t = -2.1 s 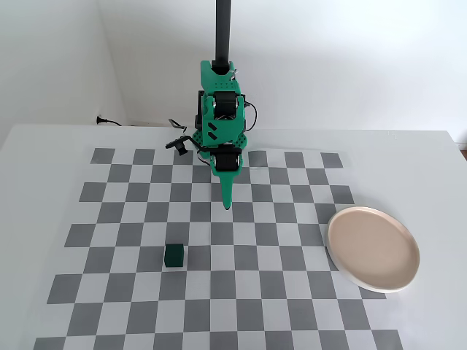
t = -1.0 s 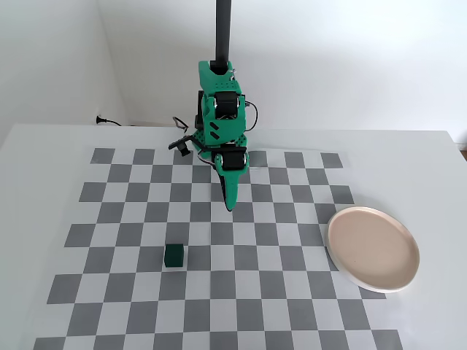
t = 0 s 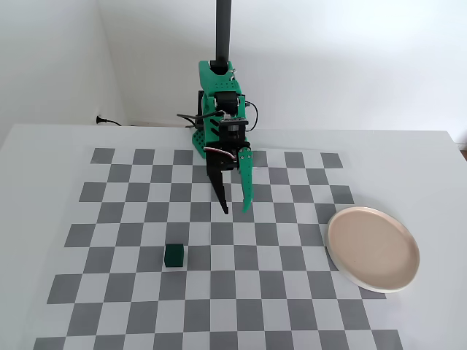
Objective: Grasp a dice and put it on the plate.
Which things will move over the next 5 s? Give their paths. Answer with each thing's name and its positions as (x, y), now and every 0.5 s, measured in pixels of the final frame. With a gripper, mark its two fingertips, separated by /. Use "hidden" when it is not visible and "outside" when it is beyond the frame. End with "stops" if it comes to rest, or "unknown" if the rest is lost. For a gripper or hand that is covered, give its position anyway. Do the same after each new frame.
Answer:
dark green cube: (174, 255) (174, 255) (174, 255) (174, 255) (174, 255) (174, 255) (173, 255) (171, 254) (170, 243) (181, 239) (211, 223)
gripper: (228, 215)/(242, 214) (227, 219)/(258, 218) (185, 238)/(222, 244) (146, 253)/(182, 264) (149, 254)/(184, 263) (161, 251)/(194, 259) (161, 259)/(193, 266) (156, 268)/(176, 273) (157, 267)/(168, 270) (167, 266)/(178, 268) (199, 255)/(212, 255)

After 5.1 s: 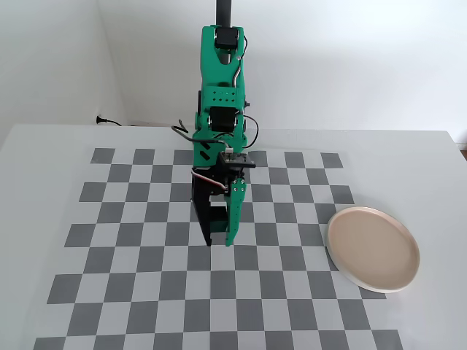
dark green cube: (217, 219) (254, 194) (290, 168) (320, 177) (351, 198) (376, 219) (389, 237) (392, 254) (393, 273) stops
gripper: (211, 248)/(224, 248) (262, 198)/(274, 195) (302, 193)/(311, 188) (336, 200)/(343, 193) (371, 224)/(376, 217) (398, 237)/(401, 229) (414, 248)/(417, 240) (407, 249)/(415, 230) (408, 222)/(411, 216) (357, 180)/(357, 180) (286, 175)/(286, 175)

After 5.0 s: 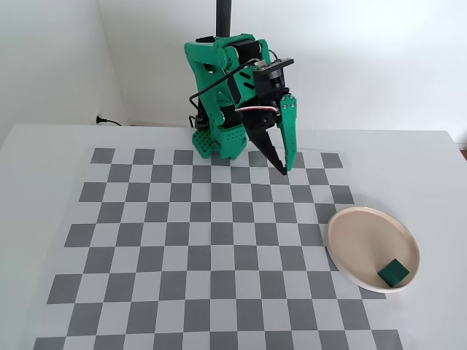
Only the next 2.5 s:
gripper: (286, 175)/(286, 175) (243, 198)/(243, 198) (221, 213)/(221, 213) (219, 211)/(219, 211) stops

